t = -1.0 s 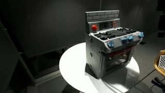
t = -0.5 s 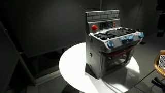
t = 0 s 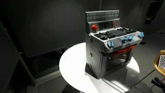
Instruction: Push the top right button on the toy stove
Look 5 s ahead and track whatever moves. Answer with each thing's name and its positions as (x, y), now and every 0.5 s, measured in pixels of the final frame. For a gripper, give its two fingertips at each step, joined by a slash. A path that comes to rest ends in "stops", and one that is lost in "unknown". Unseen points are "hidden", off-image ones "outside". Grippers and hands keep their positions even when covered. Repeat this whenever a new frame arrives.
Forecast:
black robot gripper: (147, 24)/(154, 20) (142, 21)/(149, 17) (136, 19)/(144, 14) (133, 17)/(141, 13) (128, 19)/(136, 14) (123, 22)/(131, 18) (119, 23)/(127, 19) (115, 24)/(123, 20) (114, 24)/(122, 21) (114, 24)/(122, 21) (120, 24)/(127, 22)

